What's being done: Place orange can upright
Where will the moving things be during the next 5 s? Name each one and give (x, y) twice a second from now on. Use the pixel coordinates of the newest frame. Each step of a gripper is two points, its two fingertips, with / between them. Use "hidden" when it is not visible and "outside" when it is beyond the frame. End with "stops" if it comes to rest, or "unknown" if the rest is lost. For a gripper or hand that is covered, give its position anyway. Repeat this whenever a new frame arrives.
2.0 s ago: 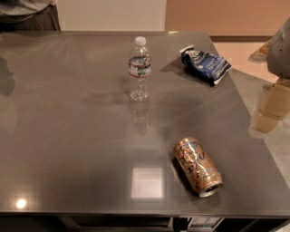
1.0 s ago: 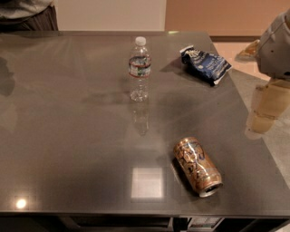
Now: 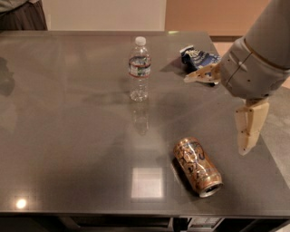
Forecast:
orange soda can: (198, 167) (198, 167) (198, 167) (198, 167) (198, 167) (198, 167) (198, 167) (197, 166) (196, 164) (187, 155) (172, 141)
robot gripper: (185, 80)/(243, 153) (171, 101)/(247, 162) (167, 126)/(255, 173) (165, 148)/(257, 177) (160, 161)/(248, 168) (163, 175)/(243, 164) (171, 184)/(232, 166) (182, 181)/(216, 166) (181, 179)/(215, 165) (167, 165)/(206, 161) (150, 147)/(188, 153)

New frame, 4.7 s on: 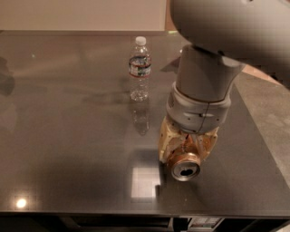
orange soda can: (184, 152) (166, 136) (158, 126) (158, 122) (155, 123) (150, 127) (146, 130) (144, 132) (143, 133) (143, 136) (142, 138)
robot gripper: (163, 161)/(203, 159) (144, 141)/(181, 150) (136, 123)/(171, 142) (141, 109)/(165, 137) (143, 106)/(156, 135) (144, 109)/(148, 136) (142, 112)/(145, 138) (141, 115)/(143, 139) (140, 117)/(143, 142) (139, 120)/(142, 145) (138, 123)/(142, 148)

